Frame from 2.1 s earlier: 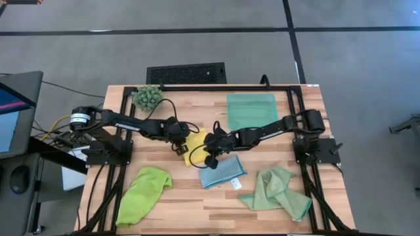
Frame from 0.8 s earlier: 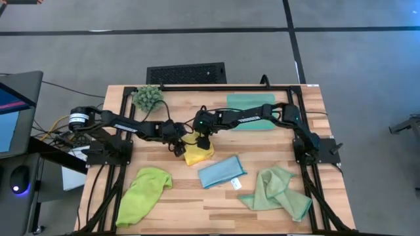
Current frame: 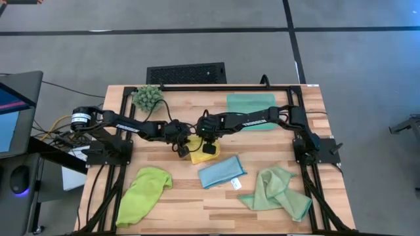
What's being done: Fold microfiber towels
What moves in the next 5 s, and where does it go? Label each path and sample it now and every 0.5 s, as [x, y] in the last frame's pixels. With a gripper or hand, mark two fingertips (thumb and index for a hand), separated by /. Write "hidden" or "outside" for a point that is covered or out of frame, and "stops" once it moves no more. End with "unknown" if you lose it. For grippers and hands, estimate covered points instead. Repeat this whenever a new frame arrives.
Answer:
yellow towel: [202, 148] [206, 149] [205, 149] [203, 149] [203, 148] [209, 143] [215, 138] [239, 127] [250, 114] [245, 112] [246, 112]
robot's left gripper: [190, 140]/[190, 140] [194, 142]/[194, 142] [189, 141]/[189, 142] [190, 144]/[190, 144] [190, 143]/[190, 143] [189, 137]/[189, 137] [205, 129]/[205, 129] [236, 121]/[236, 121] [240, 102]/[240, 102] [235, 100]/[235, 100] [232, 100]/[232, 101]
robot's right gripper: [204, 138]/[204, 137] [206, 140]/[207, 136] [204, 132]/[205, 122] [205, 139]/[202, 129] [204, 140]/[203, 131] [206, 136]/[206, 136] [220, 133]/[220, 133] [248, 121]/[249, 121] [258, 105]/[258, 104] [251, 107]/[251, 107] [250, 107]/[250, 105]

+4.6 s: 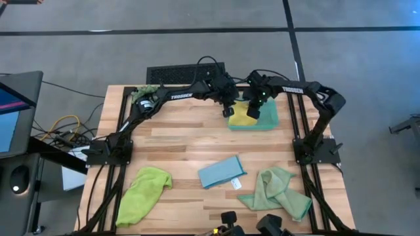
yellow towel: [243, 113] [247, 112] [249, 111] [249, 111] [248, 111] [249, 115] [251, 119] [253, 121] stops
teal towel: [252, 111] [252, 111] [252, 111] [252, 111] [252, 111] [253, 116] [254, 120] stops
robot's left gripper: [234, 101]/[234, 101] [231, 99]/[232, 102] [228, 90]/[229, 97] [210, 88]/[211, 92] [198, 110]/[198, 110] [191, 109]/[191, 109] [190, 111]/[190, 111] [189, 112]/[189, 112] [189, 112]/[189, 112] [188, 113]/[188, 113] [191, 131]/[191, 131]
robot's right gripper: [251, 108]/[251, 107] [252, 107]/[252, 105] [253, 106]/[255, 100] [254, 102]/[256, 97] [249, 115]/[249, 115] [248, 118]/[248, 118] [250, 111]/[250, 111] [252, 108]/[252, 108] [256, 108]/[256, 108] [262, 109]/[262, 109] [252, 112]/[252, 111]

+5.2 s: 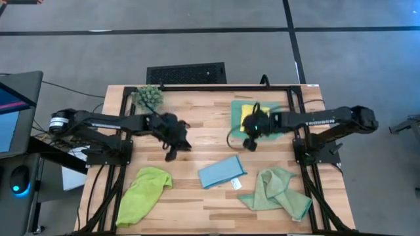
yellow towel: [255, 119] [255, 119] [255, 119] [255, 119] [255, 119] [255, 119] [255, 115] [256, 109] [257, 107] [258, 105] [259, 104]
light blue towel: [222, 172] [222, 172] [221, 172] [221, 172] [226, 168] [242, 144] [252, 124] [255, 114] [256, 112] [257, 109] [257, 108]
teal towel: [256, 119] [256, 119] [256, 119] [256, 119] [256, 119] [256, 119] [256, 116] [257, 111] [257, 109] [259, 107] [259, 106]
hand on the left: outside outside outside outside outside outside outside outside outside [241, 229]/[235, 225] [234, 223]/[225, 223]
robot's left gripper: [191, 148]/[191, 150] [206, 166]/[205, 176] [205, 169]/[204, 179] [203, 171]/[203, 175] [209, 168]/[209, 169] [232, 141]/[232, 141] [244, 120]/[244, 120] [244, 110]/[244, 110] [248, 106]/[248, 106] [248, 101]/[247, 102] [244, 90]/[242, 97]
robot's right gripper: [244, 132]/[244, 131] [231, 164]/[231, 157] [230, 166]/[231, 154] [231, 168]/[232, 160] [236, 162]/[237, 161] [255, 136]/[255, 135] [267, 112]/[268, 111] [267, 108]/[267, 107] [268, 106]/[268, 106] [267, 103]/[268, 103] [266, 102]/[267, 102]

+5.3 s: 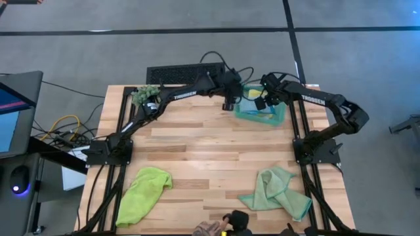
hand on the left: [227, 220]/[218, 223] [217, 226]/[209, 224] [211, 227]/[204, 223] outside outside outside outside outside outside outside outside
robot's left gripper: [238, 89]/[237, 97] [235, 103]/[233, 108] [238, 99]/[238, 99] [223, 89]/[223, 89] [207, 101]/[207, 101] [200, 110]/[200, 110] stops
robot's right gripper: [268, 101]/[269, 101] [271, 101]/[272, 101] [272, 104]/[273, 104] [272, 104]/[273, 104] [273, 102]/[281, 99] [258, 96]/[265, 89] [247, 108]/[249, 99] [244, 105]/[245, 97] [243, 106]/[244, 103] [245, 96]/[245, 96] [247, 93]/[247, 92]

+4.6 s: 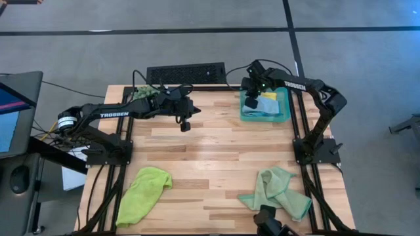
robot's right gripper: [245, 96]/[246, 95] [246, 93]/[246, 92] [243, 99]/[245, 94] [268, 98]/[274, 90] [274, 103]/[280, 97] [273, 106]/[275, 104] [276, 98]/[276, 97] [278, 97]/[279, 96] [278, 99]/[281, 95] [277, 105]/[281, 102] [277, 112]/[278, 112]

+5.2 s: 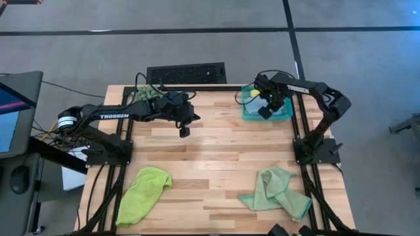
light blue towel: [264, 106] [263, 107] [261, 112] [261, 113] [261, 113] [261, 112] [262, 111] [264, 109] [261, 109] [236, 132] [219, 149]
robot's left gripper: [200, 118]/[200, 118] [200, 119]/[200, 119] [200, 122]/[200, 122] [200, 123]/[200, 123] [198, 127]/[198, 127] [200, 123]/[200, 123] [200, 121]/[200, 121] [200, 121]/[200, 121] [200, 121]/[200, 121] [190, 118]/[190, 118] [186, 129]/[186, 129]
robot's right gripper: [276, 111]/[276, 110] [261, 116]/[261, 116] [255, 121]/[256, 121] [258, 111]/[258, 111] [259, 108]/[262, 100] [261, 112]/[263, 105] [263, 106]/[263, 105] [267, 102]/[267, 101] [269, 104]/[269, 103] [236, 119]/[236, 119] [221, 157]/[221, 157]

